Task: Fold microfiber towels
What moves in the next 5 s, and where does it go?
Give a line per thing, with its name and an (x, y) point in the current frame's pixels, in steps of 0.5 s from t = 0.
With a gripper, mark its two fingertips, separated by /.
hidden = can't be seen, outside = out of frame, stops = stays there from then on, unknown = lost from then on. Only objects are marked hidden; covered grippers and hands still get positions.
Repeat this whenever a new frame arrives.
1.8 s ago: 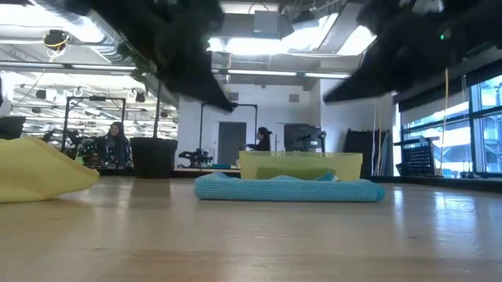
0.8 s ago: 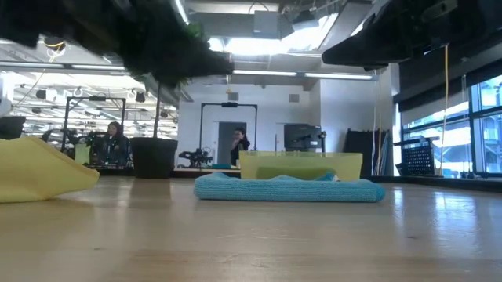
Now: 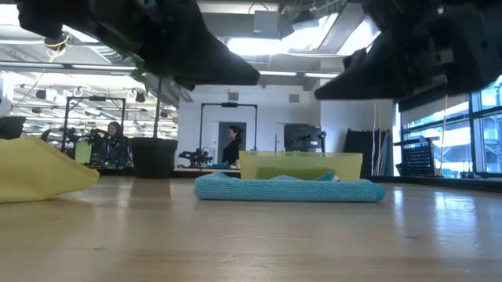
blue microfiber towel: (289, 189) (289, 189) (289, 189) (289, 189) (289, 189) (289, 189) (289, 189) (289, 189) (288, 189) (279, 190) (272, 191)
robot's left gripper: (258, 76)/(258, 76) (250, 84)/(250, 84) (250, 87)/(250, 86) (257, 44)/(257, 44) (306, 102)/(308, 98) (283, 167)/(287, 170) (274, 157)/(276, 162) (264, 139)/(264, 139) (228, 130)/(228, 130) (208, 184)/(208, 184) (210, 182)/(210, 182)
robot's right gripper: (319, 84)/(317, 85) (294, 92)/(287, 92) (289, 97)/(281, 93) (294, 83)/(289, 80) (342, 48)/(335, 55) (332, 116)/(332, 116) (319, 148)/(319, 147) (318, 146)/(318, 146) (316, 164)/(316, 164) (330, 187)/(330, 187) (355, 193)/(355, 193)

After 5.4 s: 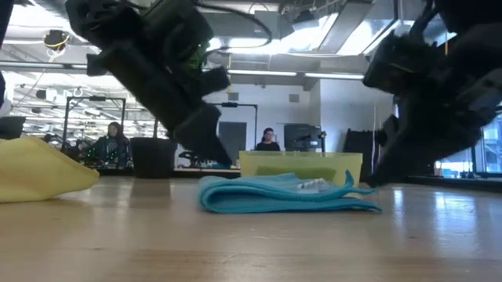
blue microfiber towel: (281, 194) (281, 194) (281, 194) (281, 194) (283, 194) (285, 194) (286, 193) (270, 184) (248, 175) (225, 166) (226, 164)
robot's left gripper: (231, 163)/(231, 163) (240, 86)/(240, 85) (217, 60)/(216, 60) (218, 157)/(194, 173) (225, 179)/(197, 205) (242, 182)/(218, 208) (225, 196)/(225, 196) (213, 166)/(213, 166) (195, 138)/(195, 138) (193, 132)/(193, 132) (197, 128)/(197, 128)
robot's right gripper: (376, 177)/(376, 177) (360, 144)/(358, 144) (341, 128)/(335, 129) (347, 118)/(335, 120) (358, 113)/(342, 117) (361, 115)/(343, 115) (384, 154)/(360, 142) (419, 172)/(360, 145) (414, 202)/(350, 160) (387, 175)/(333, 139) (314, 160)/(285, 135)

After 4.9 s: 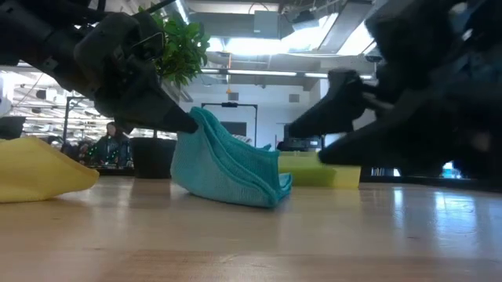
blue microfiber towel: (226, 164) (226, 164) (225, 164) (225, 165) (225, 166) (227, 167) (238, 178) (253, 196) (245, 194) stops
robot's left gripper: (197, 128)/(197, 128) (197, 128)/(197, 128) (197, 127)/(197, 127) (198, 127)/(198, 127) (199, 126)/(199, 126) (199, 126)/(199, 126) (181, 123)/(181, 123) (114, 82)/(114, 82) (160, 156)/(133, 164) (159, 163)/(126, 182) (181, 194)/(154, 222)
robot's right gripper: (323, 145)/(291, 122) (281, 197)/(258, 158) (264, 215)/(251, 168) (264, 207)/(256, 178) (267, 210)/(260, 185) (267, 212)/(266, 205) (306, 194)/(305, 193) (368, 206)/(366, 205) (345, 198)/(343, 197) stops

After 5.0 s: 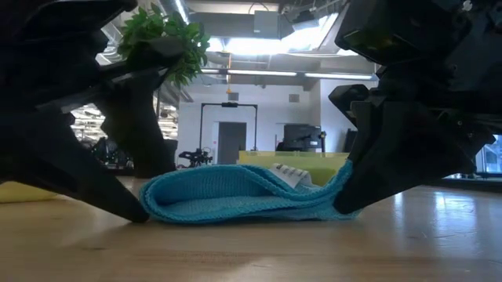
blue microfiber towel: (245, 194) (245, 196) (231, 157) (216, 154) (207, 154) (225, 164) (240, 168) (243, 161) (225, 150) (216, 167) (204, 175)
robot's left gripper: (181, 194)/(154, 222) (173, 195)/(156, 212) (141, 111)/(141, 111) (124, 105)/(124, 105) (87, 120)/(87, 120) (160, 113)/(160, 113) (188, 153)/(188, 153) (177, 112)/(177, 112) (178, 113)/(178, 112) (143, 126)/(143, 126) (118, 156)/(118, 156)
robot's right gripper: (345, 196)/(343, 195) (346, 196)/(344, 195) (366, 174)/(364, 173) (334, 111)/(333, 111) (305, 126)/(304, 127) (296, 114)/(296, 114) (290, 153)/(290, 153) (327, 151)/(326, 151) (302, 119)/(301, 119) (277, 136)/(277, 136) (259, 156)/(259, 156)

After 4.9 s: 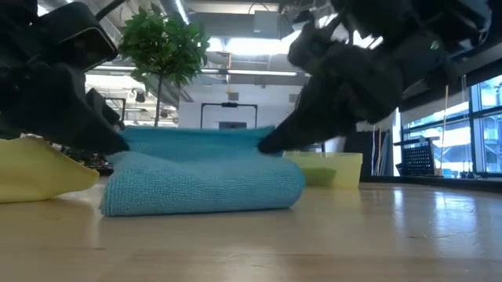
blue microfiber towel: (202, 173) (210, 182) stops
robot's left gripper: (120, 154)/(120, 154) (103, 176)/(100, 175) (122, 144)/(112, 140) (162, 75)/(157, 69) (205, 102)/(203, 98) (225, 115)/(226, 112) (224, 125)/(224, 122) (218, 137)/(218, 134) (233, 132)/(233, 129) (235, 158)/(235, 158) (231, 163)/(232, 163)
robot's right gripper: (263, 143)/(263, 143) (252, 168)/(253, 168) (246, 152)/(250, 152) (258, 117)/(250, 116) (288, 93)/(265, 94) (295, 129)/(269, 121) (279, 154)/(264, 134) (268, 133)/(253, 114) (262, 102)/(244, 89) (271, 135)/(255, 116) (234, 200)/(220, 166)

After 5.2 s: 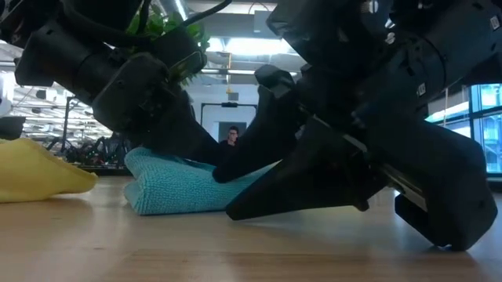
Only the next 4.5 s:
blue microfiber towel: (212, 185) (211, 184) (207, 184) (204, 183) (204, 183) (203, 182) (202, 181) (201, 174) (204, 179) (204, 179)
robot's left gripper: (232, 162)/(233, 162) (244, 135)/(245, 133) (209, 181)/(210, 182) (204, 193)/(205, 195) (202, 198)/(202, 198) (202, 199)/(202, 199) (205, 197)/(205, 197) (212, 123)/(211, 122) (150, 104)/(129, 106) (135, 102)/(111, 107)
robot's right gripper: (238, 206)/(222, 172) (243, 220)/(220, 170) (243, 212)/(228, 158) (248, 210)/(237, 161) (268, 221)/(246, 171) (267, 204)/(247, 159) (260, 199)/(251, 180) (256, 199)/(255, 197) (250, 192)/(249, 190) (248, 184)/(247, 182)

